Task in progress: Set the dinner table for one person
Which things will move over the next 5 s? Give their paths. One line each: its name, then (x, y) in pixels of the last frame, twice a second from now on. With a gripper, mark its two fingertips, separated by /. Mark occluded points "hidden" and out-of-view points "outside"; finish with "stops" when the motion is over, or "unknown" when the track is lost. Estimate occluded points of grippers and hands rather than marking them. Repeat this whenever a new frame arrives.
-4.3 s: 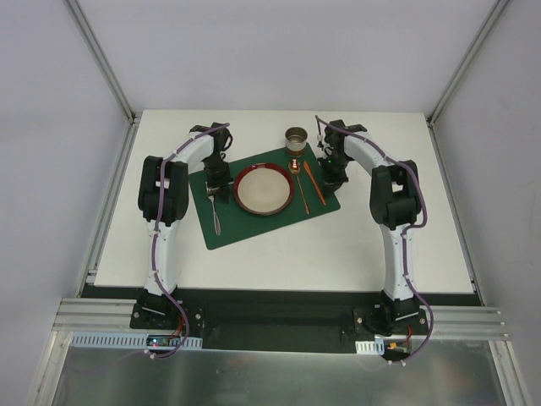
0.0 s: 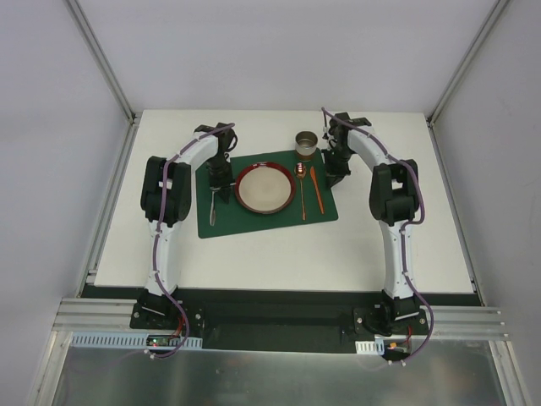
robot's right gripper: (328, 188)/(328, 188) (326, 192)/(326, 192) (326, 192)/(326, 192) (325, 201)/(325, 201) (324, 203)/(324, 203) (325, 203)/(325, 203) (325, 203)/(325, 203) (325, 203)/(325, 203) (326, 202)/(326, 202) (327, 197)/(327, 197) (328, 195)/(328, 195)

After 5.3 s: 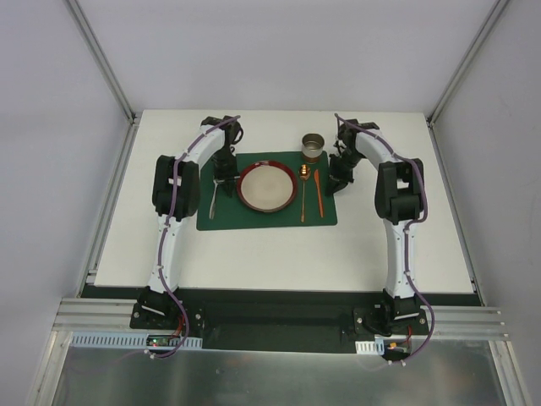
robot's left gripper: (231, 195)/(232, 195) (229, 183)/(234, 182) (197, 183)/(208, 180) (187, 191)/(204, 187) (199, 188)/(215, 185) (220, 186)/(236, 186) (221, 177)/(239, 176) (217, 175)/(244, 175) stops
robot's right gripper: (327, 194)/(329, 195) (338, 174)/(344, 174) (370, 177)/(377, 178) (374, 185)/(382, 186) (351, 197)/(367, 197) (328, 190)/(342, 188) (324, 182)/(338, 180) (323, 180)/(338, 178) (317, 182)/(345, 178) stops

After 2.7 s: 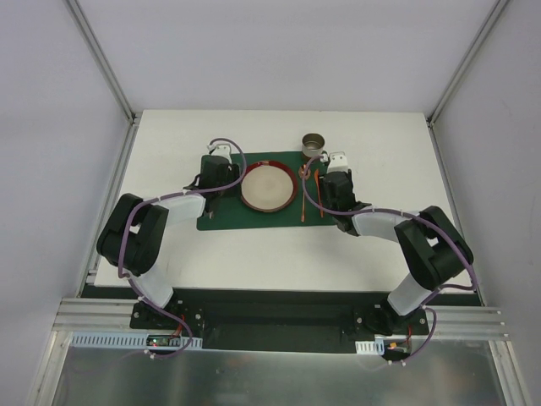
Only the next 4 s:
robot's right gripper: (326, 187)/(340, 185) (324, 180)/(338, 179) (317, 181)/(344, 178) stops

